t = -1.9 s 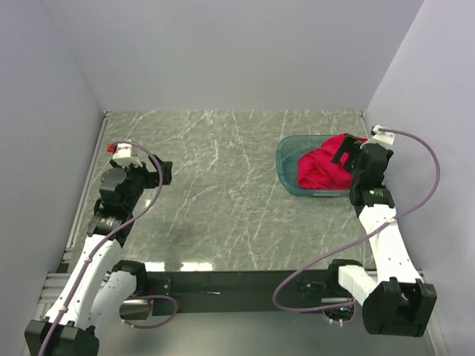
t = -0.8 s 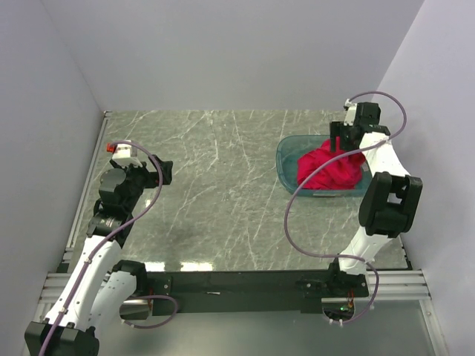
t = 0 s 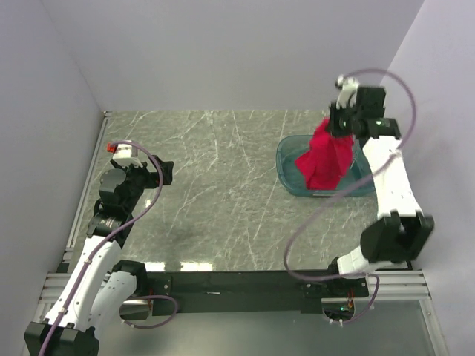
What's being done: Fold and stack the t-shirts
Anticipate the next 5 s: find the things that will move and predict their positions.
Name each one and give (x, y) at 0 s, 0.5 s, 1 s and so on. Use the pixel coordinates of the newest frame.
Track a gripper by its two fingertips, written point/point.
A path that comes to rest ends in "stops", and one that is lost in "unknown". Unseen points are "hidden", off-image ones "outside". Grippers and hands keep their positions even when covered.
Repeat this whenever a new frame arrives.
red t-shirt: (327, 156) (294, 106) (245, 165) (245, 162) (247, 181) stops
teal plastic bin: (329, 165) (329, 165) (329, 165) (329, 165) (329, 165) (329, 165) (329, 165) (331, 165) (331, 159) (348, 148) (349, 147)
robot's right gripper: (327, 129)/(327, 129) (312, 69)/(312, 69) (258, 98)/(258, 98) (248, 130)/(248, 130) (251, 135)/(268, 118) (281, 163)/(300, 158) (270, 151)/(288, 151) (280, 159)/(284, 159) (293, 182)/(295, 179) (331, 188)/(332, 184) (329, 176)/(338, 160)

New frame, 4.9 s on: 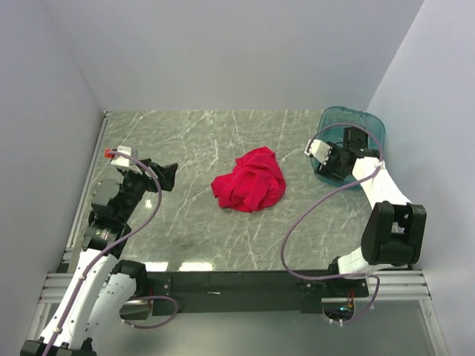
red t-shirt: (250, 182) (250, 182) (250, 182) (250, 182) (250, 182) (250, 182) (250, 182) (250, 182) (250, 182) (234, 186) (231, 191)
teal plastic bin: (349, 148) (350, 145) (352, 142) (352, 137) stops
robot's left gripper: (151, 159)/(176, 163) (152, 159)/(177, 164) (153, 159)/(177, 164) (153, 160)/(178, 164) (157, 160)/(181, 166) (202, 179)/(219, 188) (208, 200)/(226, 205) (216, 199)/(228, 202) (225, 194)/(225, 194) (200, 173)/(200, 173) (168, 156)/(168, 156)
robot's right gripper: (332, 177)/(338, 161) (309, 151)/(329, 151) (316, 157)/(319, 157) (321, 152)/(324, 152) (322, 145)/(333, 142) (271, 174)/(281, 157) (255, 184)/(268, 175) (256, 185)/(267, 179) (260, 182)/(260, 182) (275, 163)/(275, 163) (296, 162)/(296, 162)

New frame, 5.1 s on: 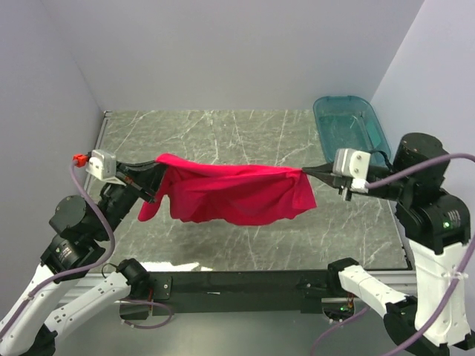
red t-shirt: (232, 192) (243, 212) (238, 164) (243, 190) (246, 206) (246, 206) (246, 206) (245, 203) (239, 181) (237, 176) (235, 176)
robot's left gripper: (170, 158)/(170, 158) (189, 184)/(189, 184) (199, 131)/(199, 131) (199, 183)/(205, 186) (184, 190)/(204, 189) (185, 188)/(200, 181) (189, 178)/(201, 171) (196, 170)/(196, 170) (208, 106)/(227, 98) (157, 149)/(178, 139) (136, 198)/(153, 180)
robot's right gripper: (300, 167)/(300, 167) (299, 176)/(299, 176) (287, 114)/(287, 114) (293, 189)/(294, 186) (282, 205)/(287, 185) (264, 174)/(271, 163) (264, 181)/(271, 170) (270, 176)/(277, 166) (277, 172)/(284, 162) (272, 195)/(278, 177) (222, 237)/(217, 220)

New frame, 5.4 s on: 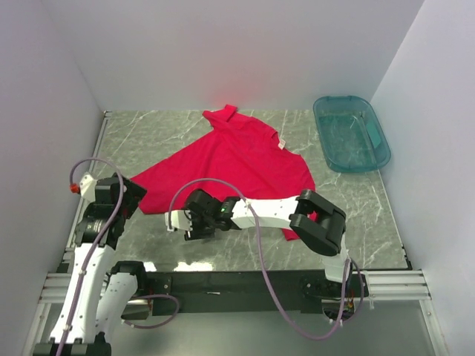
red t-shirt: (234, 176) (234, 176) (233, 187) (230, 204) (231, 202) (232, 199) (232, 199) (232, 199) (226, 201) (220, 208) (216, 212)
robot's left gripper: (125, 211)/(140, 188) (130, 217)/(142, 193) (143, 223)/(154, 200) (154, 235)/(164, 215) (165, 207)/(171, 195) (150, 175)/(161, 159) (132, 178)/(147, 163) (113, 184)/(131, 169) (112, 188)/(131, 172) (123, 192)/(140, 176) (157, 207)/(169, 193)
robot's right gripper: (200, 233)/(198, 218) (202, 219)/(202, 217) (219, 261)/(219, 261) (232, 253)/(232, 253) (243, 278)/(243, 278) (241, 277)/(224, 258) (198, 246)/(197, 225) (186, 240)/(193, 231) (181, 265)/(181, 265) (195, 270)/(189, 247) (239, 174)/(252, 156)

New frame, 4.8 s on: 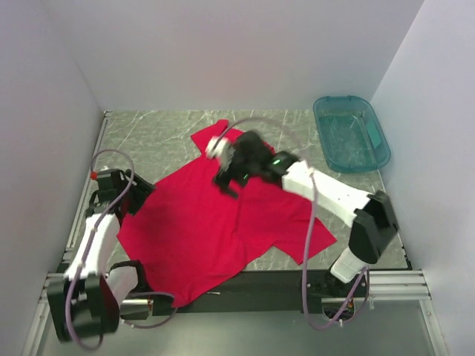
red t-shirt: (217, 211) (215, 213) (212, 192) (204, 188) (205, 188) (213, 187) (219, 189) stops
robot's left gripper: (143, 202)/(155, 187) (163, 196)/(175, 185) (159, 156)/(171, 147) (148, 152)/(165, 140) (144, 187)/(161, 175) (142, 199)/(159, 186) (138, 191)/(155, 178) (131, 161)/(150, 149) (134, 141)/(145, 135) (132, 136)/(143, 135) (137, 137)/(146, 136)
robot's right gripper: (220, 193)/(229, 171) (245, 172)/(257, 157) (255, 164)/(269, 152) (252, 149)/(270, 146) (269, 151)/(270, 151) (300, 162)/(300, 162) (299, 165)/(300, 165) (286, 148)/(304, 137) (269, 159)/(277, 145) (267, 163)/(275, 150) (269, 162)/(277, 150)

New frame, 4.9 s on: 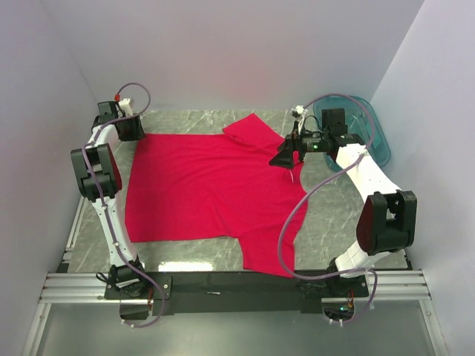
red t-shirt: (219, 189) (219, 189) (219, 189) (219, 189) (219, 189) (219, 189) (219, 190) (218, 196) stops
robot's left gripper: (137, 137)/(146, 136) (139, 136)/(146, 135) (144, 136)/(145, 136) (144, 138)/(144, 138) (142, 138)/(142, 138) (143, 141)/(143, 141) (142, 143)/(142, 143) (142, 150)/(142, 150) stops
robot's right gripper: (269, 162)/(277, 150) (274, 160)/(281, 149) (277, 158)/(284, 148) (270, 142)/(283, 135) (270, 138)/(288, 138) (275, 143)/(285, 144) (283, 153)/(283, 153) (286, 183)/(293, 182) (281, 138)/(292, 138) (285, 140)/(295, 140) (288, 141)/(295, 142)

